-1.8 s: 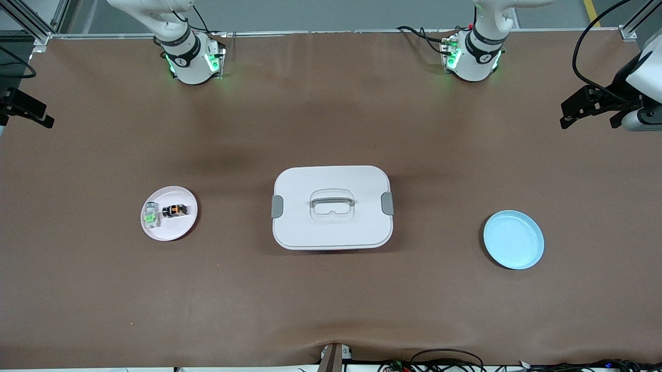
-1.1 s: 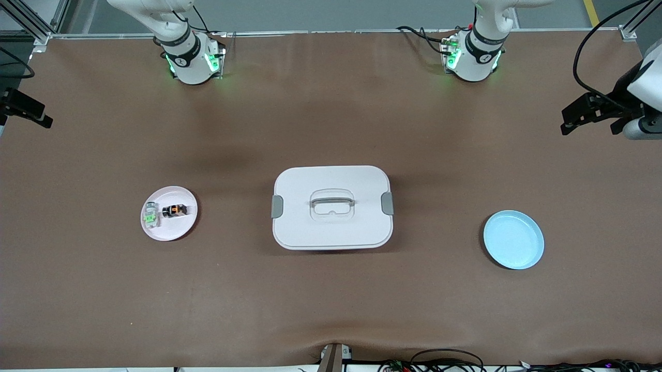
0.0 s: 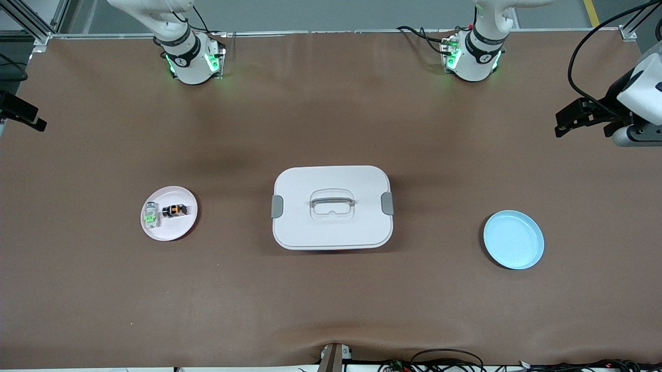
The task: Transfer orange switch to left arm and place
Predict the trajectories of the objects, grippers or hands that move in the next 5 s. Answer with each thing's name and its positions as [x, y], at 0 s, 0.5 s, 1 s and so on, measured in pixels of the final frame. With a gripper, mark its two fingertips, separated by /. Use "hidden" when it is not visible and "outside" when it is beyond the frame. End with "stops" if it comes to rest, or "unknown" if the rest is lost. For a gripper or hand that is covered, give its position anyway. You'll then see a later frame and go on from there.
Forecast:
robot's left gripper: [558, 133]/[603, 133] [547, 134]/[591, 134] [530, 144]/[572, 142] [509, 176]/[548, 175] [482, 184]/[514, 176] [450, 195]/[478, 184] [448, 197]/[475, 184] [450, 198]/[477, 185] [451, 198]/[478, 185] [455, 199]/[481, 185] [458, 200]/[484, 186]
robot's right gripper: [1, 124]/[44, 128] [13, 134]/[54, 137] [47, 149]/[83, 151] [81, 161]/[114, 162] [111, 174]/[142, 173] [124, 182]/[154, 181] [137, 191]/[165, 191] [148, 202]/[175, 201] [154, 207]/[180, 206] [158, 214]/[184, 214] [160, 215]/[186, 214]

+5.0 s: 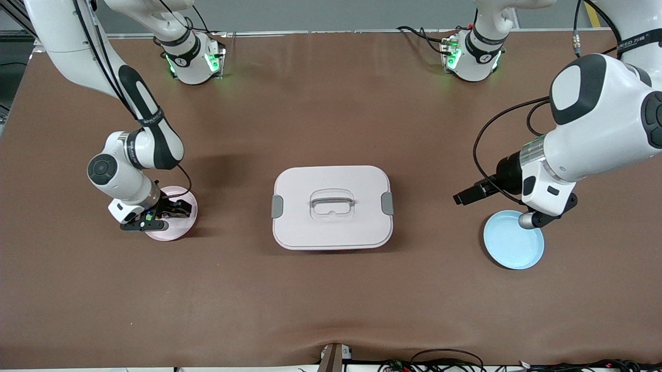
black and orange switch: [174, 211] [174, 211] [174, 211] [174, 210] [175, 206] [190, 203] [233, 194] [284, 179] [327, 172] [360, 169] [372, 171]
robot's left gripper: [457, 199]/[484, 186] [459, 200]/[486, 186] [455, 200]/[483, 186] [454, 200]/[481, 186] [454, 199]/[482, 186] [456, 200]/[483, 186] [457, 200]/[484, 186] [456, 196]/[484, 184] [436, 170]/[465, 163] [422, 147]/[448, 147] [390, 152]/[413, 156]
robot's right gripper: [160, 215]/[186, 214] [161, 214]/[187, 213] [160, 215]/[180, 213] [163, 213]/[182, 212] [162, 207]/[181, 207] [173, 198]/[193, 203] [220, 186]/[239, 196] [270, 164]/[289, 180] [325, 159]/[340, 179] [354, 154]/[363, 178] [372, 157]/[373, 184]

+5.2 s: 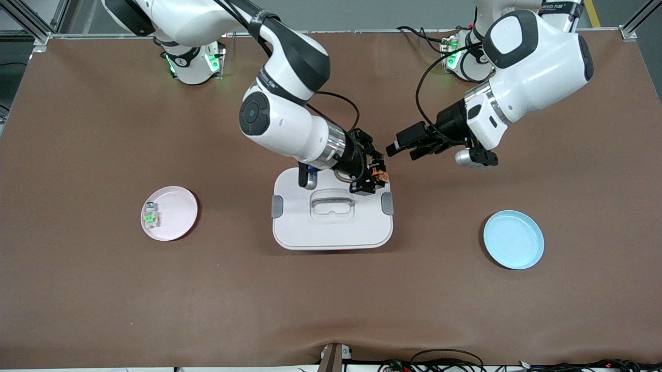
black and orange switch: [378, 174] [392, 165] [399, 160] [400, 160] [407, 155] [411, 156] [435, 168] [465, 185] [498, 211] [508, 227] [509, 231]
robot's left gripper: [389, 153]/[411, 157] [387, 165]/[407, 168] [379, 162]/[398, 165] [382, 161]/[396, 164] [391, 154]/[403, 156] [393, 154]/[402, 156] [419, 167]/[428, 170] [450, 185]/[460, 187] [486, 207]/[498, 211] [503, 224]/[513, 233] [502, 238]/[508, 249]
robot's right gripper: [380, 158]/[382, 185] [395, 148]/[397, 174] [402, 143]/[403, 171] [402, 143]/[403, 170] [407, 139]/[409, 166] [410, 138]/[411, 166] [405, 138]/[406, 175] [405, 139]/[406, 175] [385, 147]/[396, 180] [355, 161]/[379, 180] [304, 186]/[336, 192]

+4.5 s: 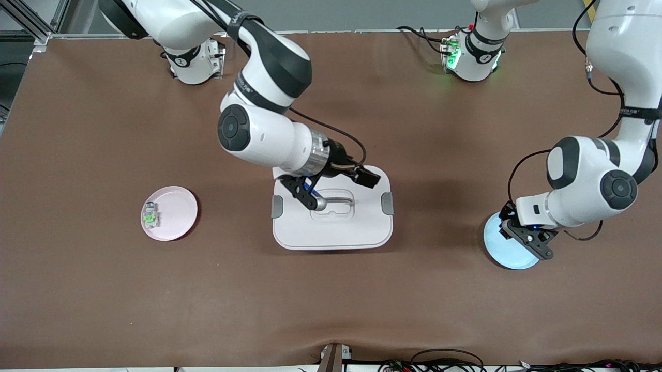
robot's left gripper: [503, 225]/[513, 234] [502, 238]/[508, 249] [509, 236]/[512, 248] [513, 227]/[519, 247] [526, 223]/[545, 249] [548, 215]/[582, 229] [569, 204]/[607, 205] [595, 186]/[639, 185] [598, 172]/[643, 171] [579, 141]/[623, 140] [573, 129]/[616, 129]
robot's right gripper: [352, 161]/[378, 179] [302, 187]/[334, 192] [239, 205]/[274, 200] [177, 216]/[214, 207] [135, 208]/[174, 198] [110, 196]/[149, 189] [99, 188]/[139, 182] [82, 185]/[123, 182] [50, 174]/[94, 174] [29, 163]/[76, 164] [27, 152]/[74, 153]

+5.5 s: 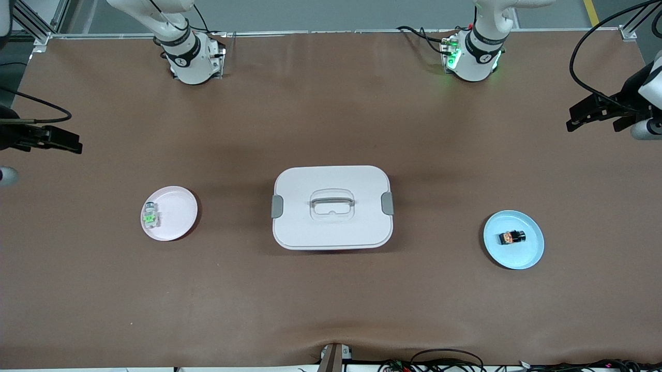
robot's right gripper: [33, 147]/[80, 149] [32, 140]/[74, 144] [35, 135]/[76, 139] [38, 136]/[78, 139] [43, 126]/[82, 130] stops

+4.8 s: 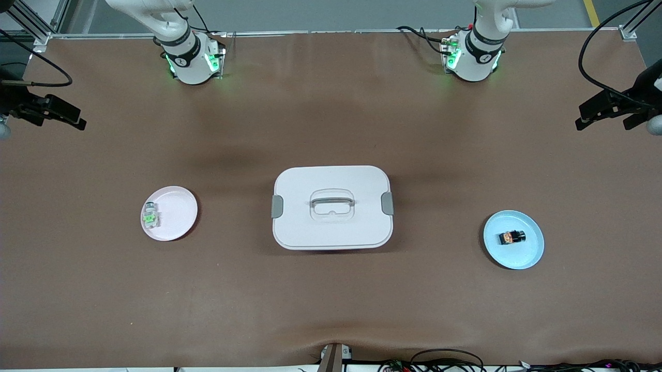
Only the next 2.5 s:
robot's right gripper: [44, 122]/[83, 126] [40, 120]/[82, 124] [34, 113]/[75, 118] [37, 114]/[77, 118] stops

